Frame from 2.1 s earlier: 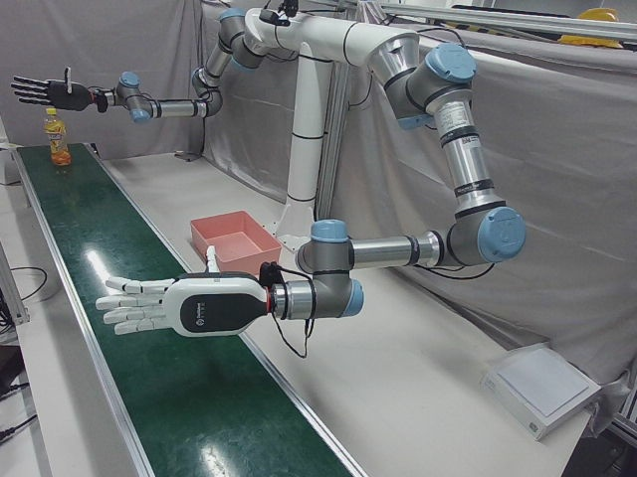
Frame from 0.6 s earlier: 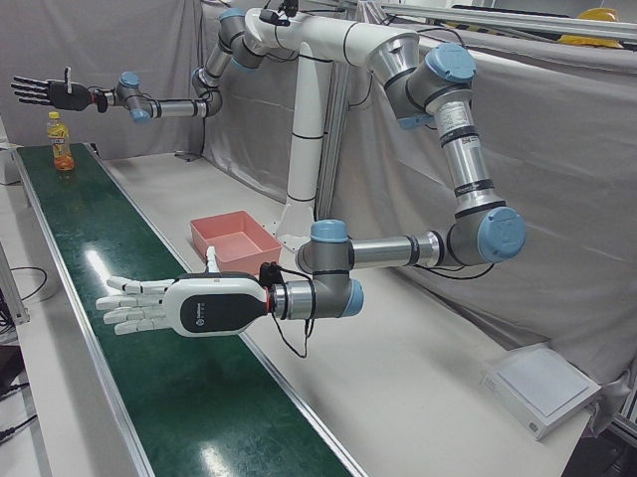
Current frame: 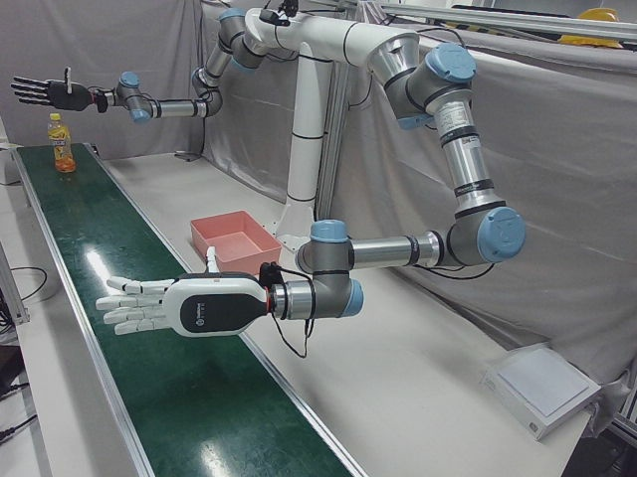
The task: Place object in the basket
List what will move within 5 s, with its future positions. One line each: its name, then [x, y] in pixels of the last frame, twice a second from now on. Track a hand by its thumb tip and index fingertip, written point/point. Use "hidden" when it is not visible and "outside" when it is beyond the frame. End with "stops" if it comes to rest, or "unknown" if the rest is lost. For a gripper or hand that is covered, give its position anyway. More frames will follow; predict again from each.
yellow-capped drink bottle: [61, 145] [62, 146] [63, 148] [64, 149] [65, 151] [66, 153] [67, 154] [69, 156] [70, 158] stops

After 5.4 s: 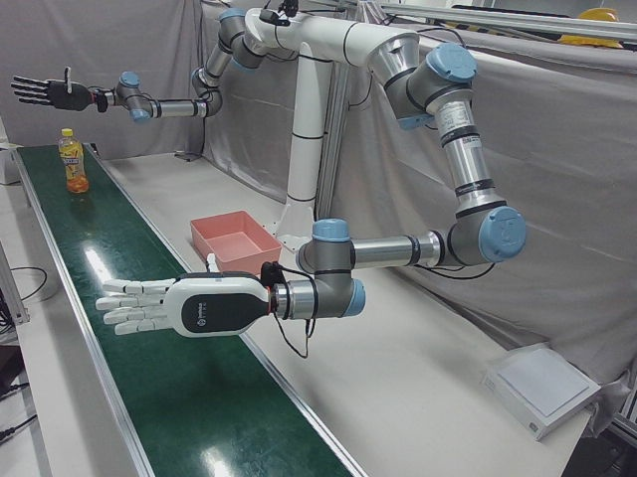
yellow-capped drink bottle: [73, 163] [74, 165] [76, 167] [77, 169] [79, 171] [80, 173] [81, 175] [83, 177] [84, 179] [85, 181] [86, 183]

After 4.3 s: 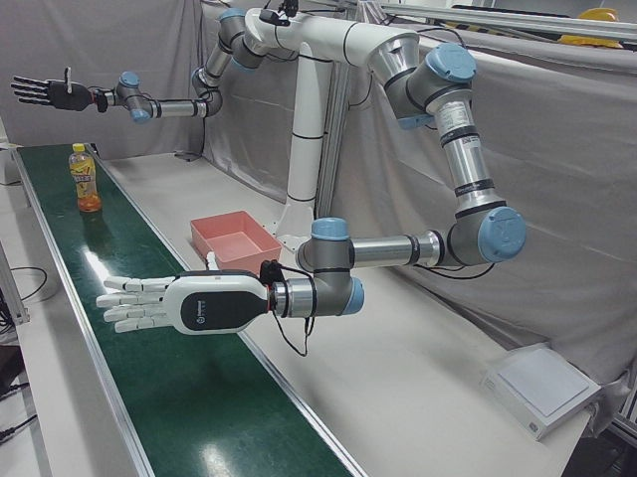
yellow-capped drink bottle: [85, 180] [86, 182] [87, 184] [89, 186] [90, 189] [92, 191] [94, 194] [96, 196] [98, 199] [99, 201] [101, 204]
right robot hand: [211, 252]/[104, 282] [211, 252]/[104, 282] [211, 252]/[104, 282] [211, 252]/[104, 281] [210, 252]/[104, 281] [210, 252]/[104, 280] [209, 251]/[104, 278] [207, 249]/[102, 275] [198, 241]/[95, 265] [188, 231]/[89, 253] [177, 219]/[83, 239]

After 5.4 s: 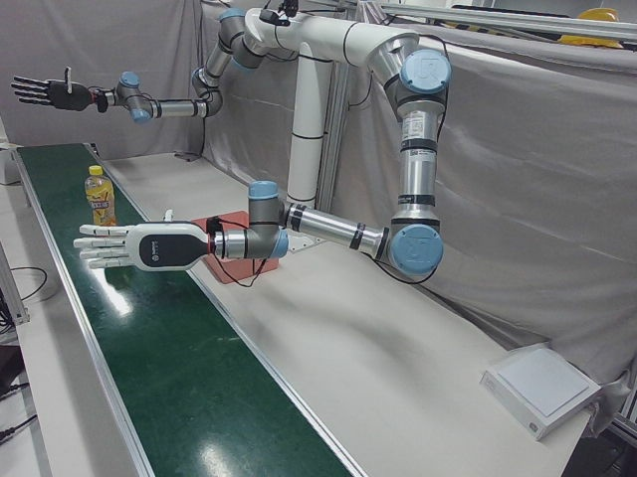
yellow-capped drink bottle: [102, 206] [104, 209] [106, 211] [108, 214] [110, 217] [112, 220] [116, 221] [120, 218] [129, 203] [137, 188] [161, 187]
right robot hand: [169, 211]/[80, 229] [161, 208]/[73, 225] [152, 205]/[67, 222] [147, 203]/[62, 219] [144, 203]/[60, 215] [141, 202]/[58, 211] [143, 200]/[73, 203] [146, 196]/[89, 193] [147, 182]/[97, 178] [149, 168]/[105, 163] [171, 167]/[133, 163]

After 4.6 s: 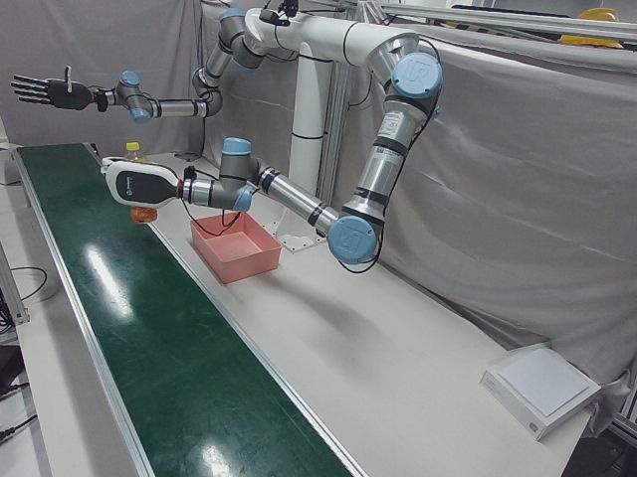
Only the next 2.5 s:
yellow-capped drink bottle: [139, 185] [169, 188] [198, 191] [225, 195] [231, 206] [237, 218]
right robot hand: [149, 164]/[108, 159] [179, 168]/[141, 164] [208, 173]/[175, 169] [235, 177]/[205, 174] [242, 175]/[195, 172] [249, 174]/[185, 171]

